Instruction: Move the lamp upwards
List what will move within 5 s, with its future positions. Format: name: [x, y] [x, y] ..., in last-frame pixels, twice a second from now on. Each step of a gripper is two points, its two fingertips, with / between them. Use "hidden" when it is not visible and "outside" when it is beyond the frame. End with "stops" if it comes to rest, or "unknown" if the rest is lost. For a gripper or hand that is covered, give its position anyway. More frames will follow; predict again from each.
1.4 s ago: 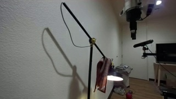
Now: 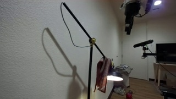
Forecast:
gripper: [128, 34]/[126, 32] [122, 20]/[120, 14] [116, 8]/outside [115, 9]/[110, 0] [113, 5]/outside outside outside outside outside outside outside

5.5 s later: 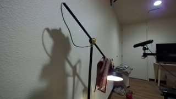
gripper: outside outside [75, 3]/[75, 3] [75, 6]/[75, 6] [75, 6]/[75, 6] [74, 8]/[74, 8] [73, 13]/[73, 13] [72, 9]/[72, 9] [75, 7]/[75, 7] [75, 11]/[75, 11] [73, 14]/[73, 14]

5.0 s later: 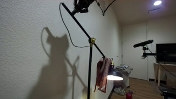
gripper: [73, 14]/[73, 14] [72, 14]/[72, 14] [73, 14]/[73, 14] [73, 18]/[73, 18] [74, 21]/[73, 21] [73, 26]/[72, 26] [70, 15]/[70, 15] [72, 1]/[71, 1] outside [74, 3]/[74, 3] [73, 10]/[73, 10]

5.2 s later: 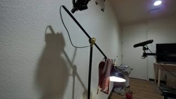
gripper: [72, 12]/[72, 12] [70, 10]/[70, 10] [69, 8]/[69, 8] [72, 3]/[72, 3] [70, 14]/[69, 14] [66, 16]/[66, 16] [66, 17]/[66, 16] [69, 21]/[69, 21] [70, 18]/[70, 18] [72, 5]/[72, 5] [75, 8]/[75, 8]

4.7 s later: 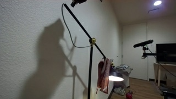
gripper: [72, 6]/[72, 6] [79, 7]/[79, 7] [82, 10]/[82, 10] [81, 16]/[81, 16] [81, 16]/[81, 17] [78, 18]/[78, 18] [75, 20]/[75, 20] [74, 22]/[74, 22] [73, 24]/[73, 24] [72, 26]/[72, 26] [73, 27]/[73, 27]

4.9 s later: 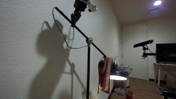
black floor lamp: [94, 53] [93, 52] [93, 52] [93, 51] [93, 52] [93, 51] [90, 50] [87, 49] [86, 49] [89, 50] [92, 52]
red patterned towel: [105, 74] [105, 74] [105, 74] [105, 73] [104, 74] [105, 73] [104, 71] [102, 71] [102, 71] [104, 71] [107, 72]
gripper: [73, 27]/[73, 27] [72, 27]/[72, 27] [72, 26]/[72, 26] [72, 26]/[72, 26] [73, 26]/[73, 26] [72, 26]/[72, 26] [68, 28]/[68, 28] [66, 30]/[66, 30] [68, 31]/[68, 31] [73, 31]/[73, 31] [76, 32]/[76, 32]

